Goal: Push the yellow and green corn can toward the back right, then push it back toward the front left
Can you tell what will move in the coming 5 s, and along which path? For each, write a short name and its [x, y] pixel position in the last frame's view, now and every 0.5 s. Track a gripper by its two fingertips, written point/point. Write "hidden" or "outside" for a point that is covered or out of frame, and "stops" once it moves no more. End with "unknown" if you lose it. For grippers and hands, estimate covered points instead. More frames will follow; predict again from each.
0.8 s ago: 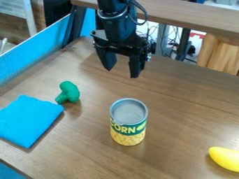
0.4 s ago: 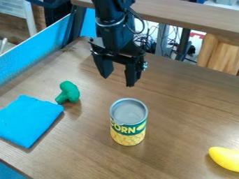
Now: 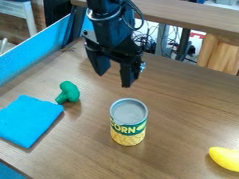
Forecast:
yellow and green corn can: [128, 122] [128, 122] [128, 122] [131, 121] [142, 114] [157, 101] [164, 93] stops
black robot gripper: [100, 76]/[125, 87] [91, 123]/[118, 141] [89, 154]/[114, 175] [99, 146]/[122, 166] [116, 130]/[137, 147] [132, 115]/[153, 129] [138, 105]/[159, 118] [133, 99]/[157, 112] [146, 76]/[167, 90] [161, 58]/[181, 71] [164, 68]/[183, 81]

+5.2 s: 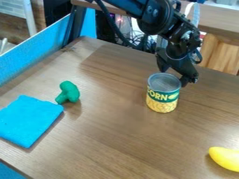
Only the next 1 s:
yellow and green corn can: [163, 93] [142, 104] [122, 120]
black robot gripper: [163, 74]/[182, 87] [145, 90]/[163, 105] [126, 104]/[144, 121]

